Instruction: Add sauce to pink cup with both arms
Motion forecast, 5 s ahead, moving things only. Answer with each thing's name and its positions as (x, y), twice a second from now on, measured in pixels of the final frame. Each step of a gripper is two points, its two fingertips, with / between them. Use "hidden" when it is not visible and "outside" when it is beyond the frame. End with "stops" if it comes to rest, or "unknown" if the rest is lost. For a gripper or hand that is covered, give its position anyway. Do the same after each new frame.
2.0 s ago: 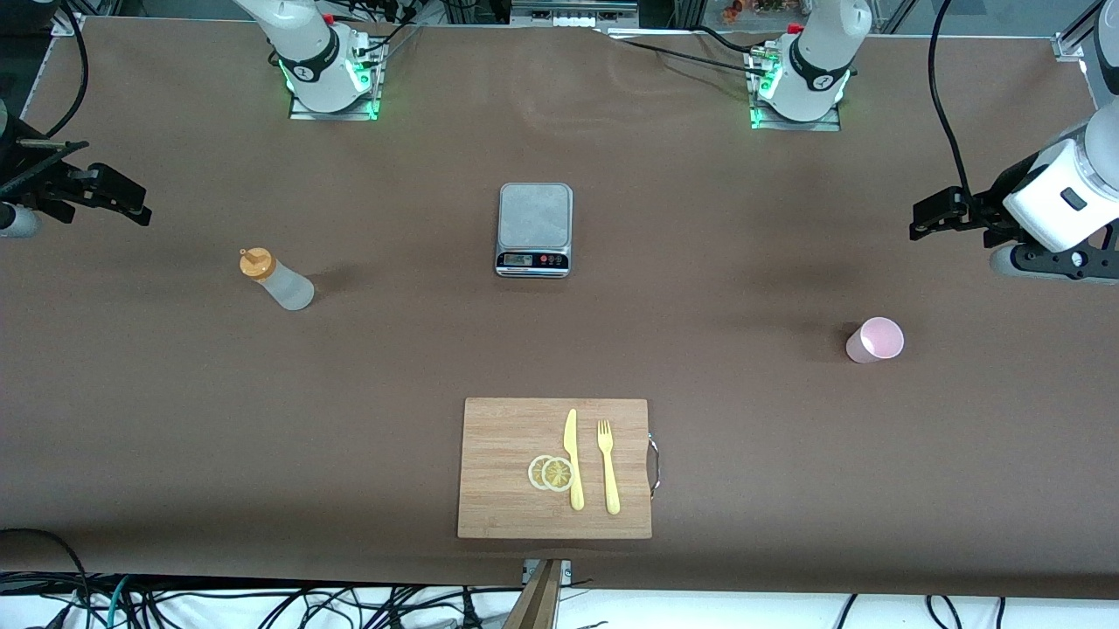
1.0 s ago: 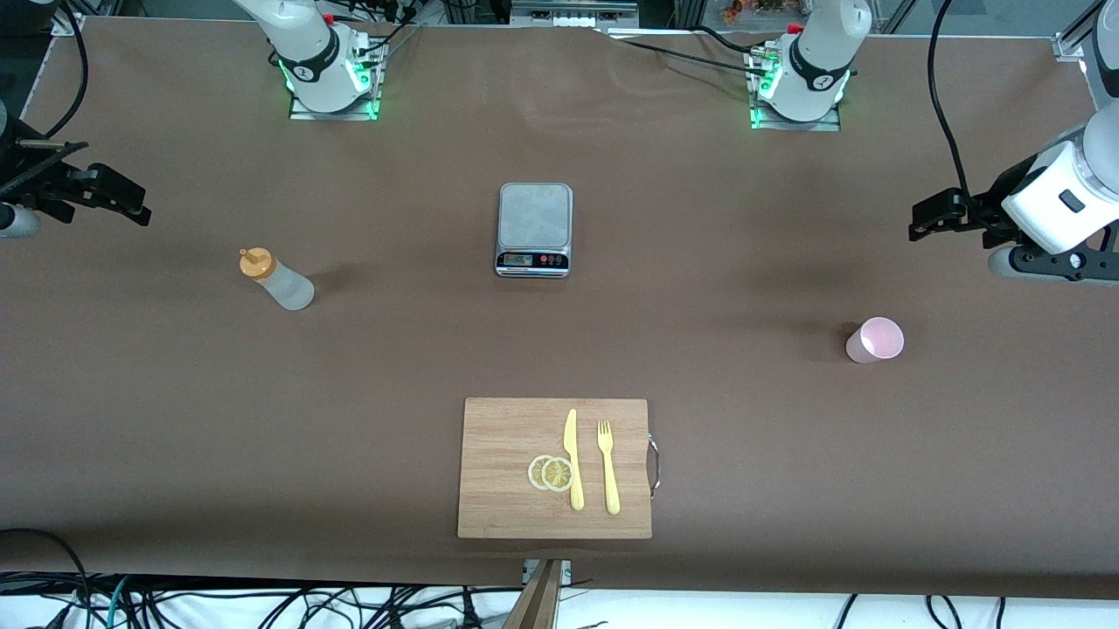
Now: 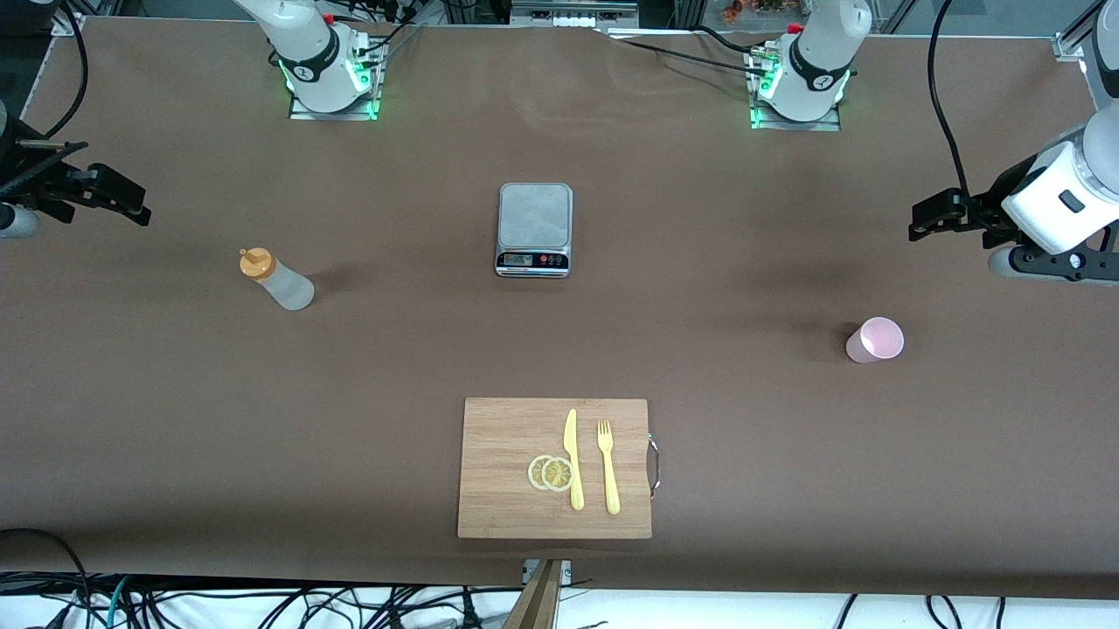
robot's left gripper: (913, 233)/(982, 240) (918, 235)/(987, 242) (918, 237)/(987, 243) (919, 237)/(988, 243) (930, 241)/(998, 246) (963, 280)/(1025, 285) (928, 330)/(982, 334) (897, 338)/(945, 341) (888, 342)/(933, 347) (888, 343)/(913, 345) (895, 344)/(896, 344)

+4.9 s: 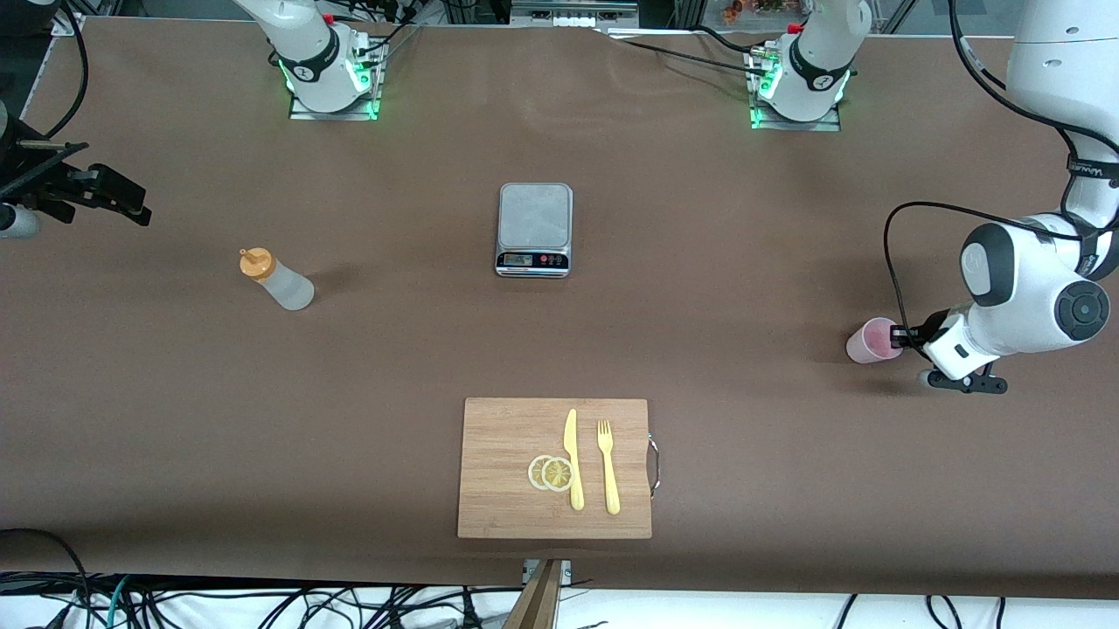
pink cup: (874, 341) (859, 346) (751, 313) (641, 279) hidden hidden hidden (530, 215) stops
robot's left gripper: (892, 343)/(900, 344) (881, 347)/(883, 347) (762, 326)/(764, 326) (658, 279)/(660, 279) (595, 231)/(596, 232) (558, 210)/(560, 210) (547, 211)/(549, 212) (546, 211)/(550, 212) (526, 200)/(561, 205) (575, 213)/(631, 215) (767, 252)/(830, 252)
robot's right gripper: (73, 217)/(144, 219) (73, 217)/(144, 219) (73, 217)/(144, 219) (74, 217)/(145, 220) (74, 219)/(144, 222) (86, 227)/(153, 231) (104, 252)/(164, 235) (144, 278)/(166, 233) (203, 294)/(204, 244) (257, 303)/(255, 256) (280, 300)/(276, 256)

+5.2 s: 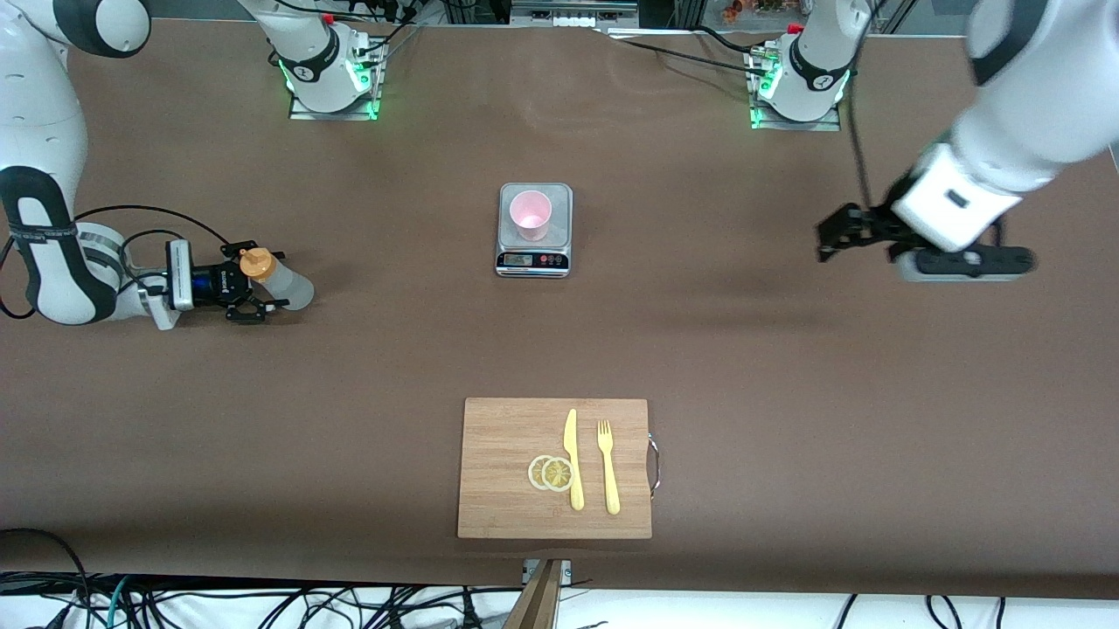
orange-capped sauce bottle: (280, 280) (282, 280) (286, 280) (282, 289) (315, 298) (389, 269) (450, 232) (461, 215) (470, 202) (467, 203) (455, 215)
robot's left gripper: (825, 255)/(889, 255) (946, 242)/(1012, 244) (947, 239)/(1015, 244) (943, 240)/(1010, 245) (941, 242)/(1008, 247) stops
robot's right gripper: (289, 299)/(284, 256) (304, 298)/(297, 256) (312, 288)/(306, 263) (310, 287)/(307, 275) (338, 294)/(336, 282) (396, 266)/(395, 254) (440, 238)/(440, 226) (452, 221)/(452, 209) (452, 212)/(453, 200) (449, 213)/(450, 201) (459, 223)/(459, 211)

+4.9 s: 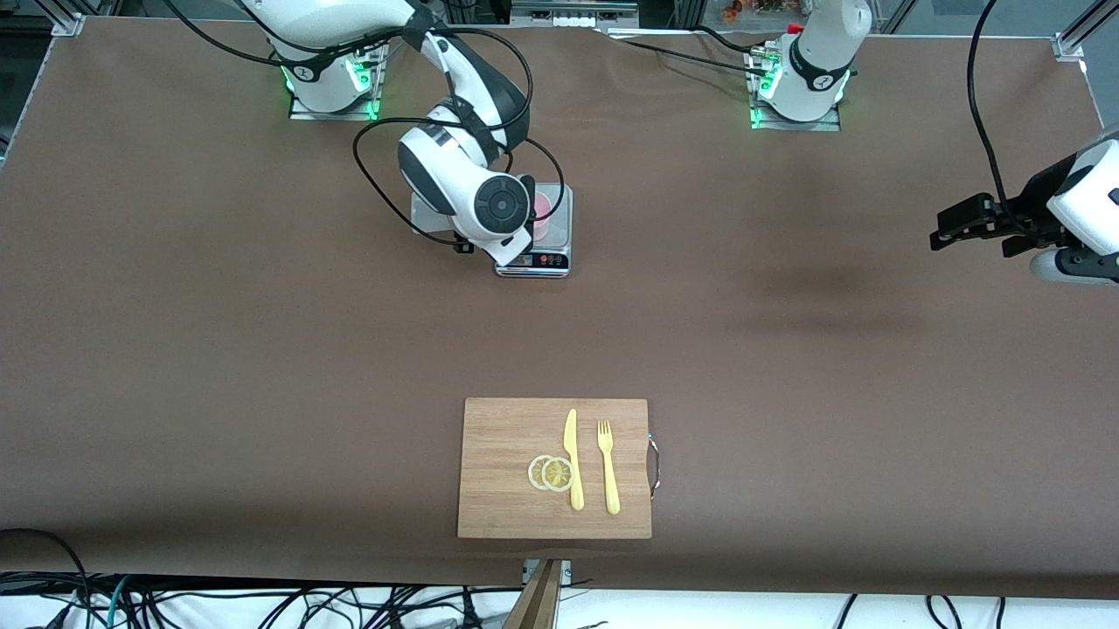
orange-capped sauce bottle: (462, 211) (417, 241) (370, 268) (306, 280) (292, 285) stops
robot's right gripper: (457, 222)/(457, 210) (450, 239)/(449, 226) (388, 271)/(386, 258) (338, 282)/(335, 270) (321, 283)/(318, 271) (321, 285)/(317, 270) (298, 306)/(288, 263) (224, 302)/(217, 252) (186, 277)/(202, 227) (157, 264)/(203, 233) (126, 230)/(189, 229)

